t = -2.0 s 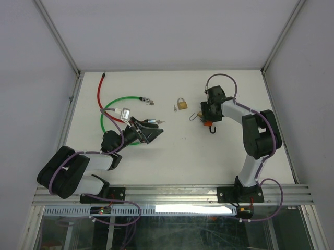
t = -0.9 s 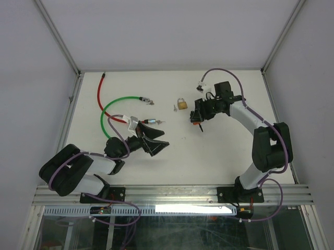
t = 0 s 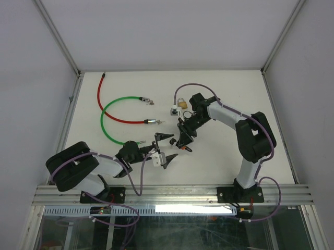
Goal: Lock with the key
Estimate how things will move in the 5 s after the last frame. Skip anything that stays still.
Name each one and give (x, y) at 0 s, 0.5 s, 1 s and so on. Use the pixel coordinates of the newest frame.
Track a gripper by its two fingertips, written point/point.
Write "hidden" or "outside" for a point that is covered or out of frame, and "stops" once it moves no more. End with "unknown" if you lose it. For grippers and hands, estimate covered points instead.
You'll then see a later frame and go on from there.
orange padlock: (185, 148) (184, 151) (184, 151) (184, 150) (180, 150) (178, 147) (177, 143) stops
black-headed keys: (173, 142) (172, 144) (172, 147) (171, 147) (168, 149) (166, 148) stops
robot's left gripper: (174, 135)/(178, 153) (177, 138)/(179, 151) (180, 144)/(181, 150) (179, 145)/(180, 150) (176, 146)/(177, 151) (174, 143)/(176, 148) (173, 140)/(175, 145) (172, 140)/(175, 144) (172, 140)/(175, 144) (172, 139)/(174, 144) (169, 134)/(177, 147)
robot's right gripper: (179, 147)/(179, 143) (178, 150)/(178, 146) (178, 151)/(177, 148) (177, 151)/(177, 148) (180, 143)/(180, 138) (188, 147)/(186, 135) (186, 142)/(185, 136) (186, 141)/(185, 138) (185, 142)/(185, 138) stops

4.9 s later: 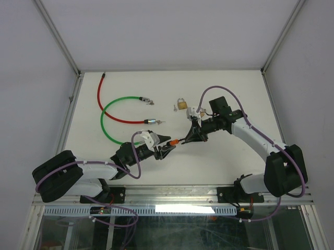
orange padlock: (176, 142) (178, 143) (180, 143) (180, 145) (180, 146) (180, 148) (180, 149) (179, 151) (179, 151) stops
black-headed keys: (165, 146) (167, 147) (169, 150) (171, 151) (170, 152) (169, 153) stops
robot's left gripper: (171, 138)/(175, 145) (168, 131)/(177, 146) (162, 131)/(169, 146) (171, 136)/(175, 150) (176, 142)/(178, 151) (178, 146)/(179, 151) (177, 150)/(178, 154) (177, 151)/(178, 154) (177, 151)/(177, 154) stops
robot's right gripper: (185, 141)/(185, 141) (186, 139)/(186, 139) (187, 140)/(187, 140) (187, 142)/(187, 142) (186, 144)/(186, 143) (186, 144)/(186, 144) (185, 148)/(185, 147) (186, 150)/(186, 150) (184, 151)/(184, 150) (183, 152)/(183, 152) (180, 153)/(180, 153)

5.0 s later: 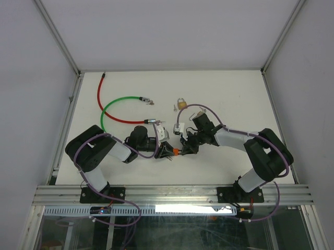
orange padlock: (177, 152) (176, 151) (175, 151) (175, 144) (176, 141) stops
black-headed keys: (168, 155) (167, 154) (166, 154) (164, 146) (165, 142) stops
robot's left gripper: (174, 150)/(175, 154) (175, 149)/(175, 153) (173, 150)/(174, 153) (168, 135)/(173, 145) (160, 130)/(169, 144) (160, 132)/(169, 144) (160, 131)/(169, 141) (157, 130)/(167, 138) (157, 130)/(167, 138) (155, 129)/(164, 133) (160, 130)/(169, 133)
robot's right gripper: (180, 154)/(180, 153) (178, 154)/(178, 154) (178, 153)/(178, 153) (178, 140)/(178, 140) (181, 142)/(181, 141) (183, 141)/(183, 141) stops

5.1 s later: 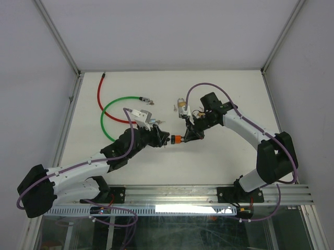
black-headed keys: (166, 142) (166, 142) (166, 142) (167, 142) (168, 143) (166, 141) (162, 137) (166, 135) stops
robot's left gripper: (161, 130)/(169, 133) (164, 136)/(170, 140) (163, 134)/(168, 138) (166, 137)/(168, 139) (168, 139)/(168, 139) (165, 139)/(166, 139) (159, 136)/(159, 136) (155, 136)/(157, 137) (159, 136)/(164, 141) (165, 132)/(170, 139) (167, 133)/(169, 138)

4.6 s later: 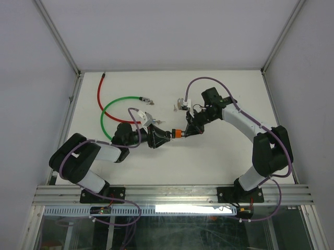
orange padlock: (178, 134) (177, 134) (177, 134) (180, 127) (188, 118) (208, 106) (221, 108) (225, 110) stops
black-headed keys: (168, 135) (167, 136) (166, 137) (159, 134) (159, 129) (190, 119) (209, 115) (215, 114) stops
robot's left gripper: (167, 133)/(170, 138) (168, 132)/(169, 136) (168, 134)/(168, 134) (153, 129)/(154, 130) (157, 127)/(157, 127) (188, 116)/(189, 116) (214, 112)/(215, 112) (218, 112)/(219, 112) (215, 114)/(220, 113) (211, 107)/(219, 109) (183, 114)/(195, 128)
robot's right gripper: (185, 135)/(185, 135) (185, 136)/(185, 136) (184, 136)/(184, 136) (187, 132)/(187, 132) (193, 122)/(193, 122) (210, 111)/(210, 111) (224, 113)/(224, 113) (227, 114)/(228, 114) (225, 114)/(228, 115) (226, 105)/(230, 105) (218, 101)/(224, 97)

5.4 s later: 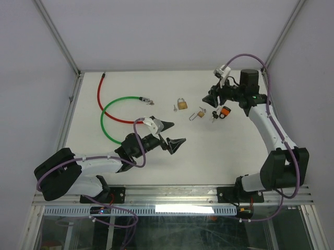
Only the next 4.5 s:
small long-shackle brass padlock with key: (198, 115) (198, 115) (198, 115) (198, 115) (198, 115) (199, 112) (199, 109) (196, 109) (189, 114) (186, 118)
robot's left gripper: (174, 123)/(185, 138) (169, 126)/(181, 139) (168, 126)/(181, 138) (169, 126)/(181, 138) (169, 126)/(181, 138) (169, 126)/(182, 138) (167, 125)/(178, 136) (166, 126)/(172, 139) (168, 128)/(173, 138) (173, 120)/(181, 126)
robot's right gripper: (203, 100)/(208, 93) (204, 107)/(210, 104) (205, 110)/(209, 109) (205, 112)/(207, 112) (205, 112)/(206, 112) (207, 110)/(207, 110) (206, 102)/(206, 102) (199, 103)/(199, 103) (192, 110)/(192, 110) (188, 112)/(188, 112)

